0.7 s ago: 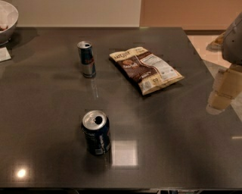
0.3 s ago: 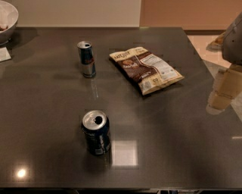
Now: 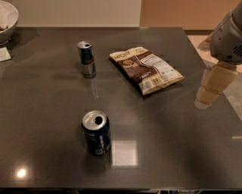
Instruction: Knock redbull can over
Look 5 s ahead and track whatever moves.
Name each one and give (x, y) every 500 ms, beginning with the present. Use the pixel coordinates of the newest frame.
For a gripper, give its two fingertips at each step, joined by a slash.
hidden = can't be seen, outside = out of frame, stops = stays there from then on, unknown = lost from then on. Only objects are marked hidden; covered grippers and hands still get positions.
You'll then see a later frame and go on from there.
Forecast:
robot gripper with tan fingers: (201, 106)/(199, 47) (178, 94)/(183, 44) (161, 86)/(169, 41) (145, 79)/(156, 38) (129, 72)/(143, 35) (118, 65)/(133, 32) (106, 58)/(123, 30) (100, 57)/(118, 30) (94, 56)/(113, 30) (93, 58)/(111, 31) (88, 62)/(106, 34)

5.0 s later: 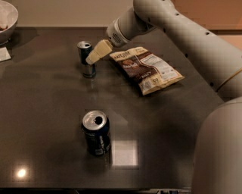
slim blue and silver Red Bull can: (87, 59) (87, 59) (87, 59) (86, 57) (85, 54) (88, 52) (92, 56) (96, 64) (99, 72) (100, 76) (101, 79)
robot gripper with tan fingers: (88, 62)/(106, 34) (83, 63)/(102, 36) (81, 62)/(94, 43) (79, 58)/(86, 49) (78, 54)/(85, 46) (79, 54)/(86, 45) (83, 59)/(89, 50) (87, 66)/(93, 57) (90, 75)/(95, 65) (92, 79)/(96, 69) (94, 82)/(97, 73)

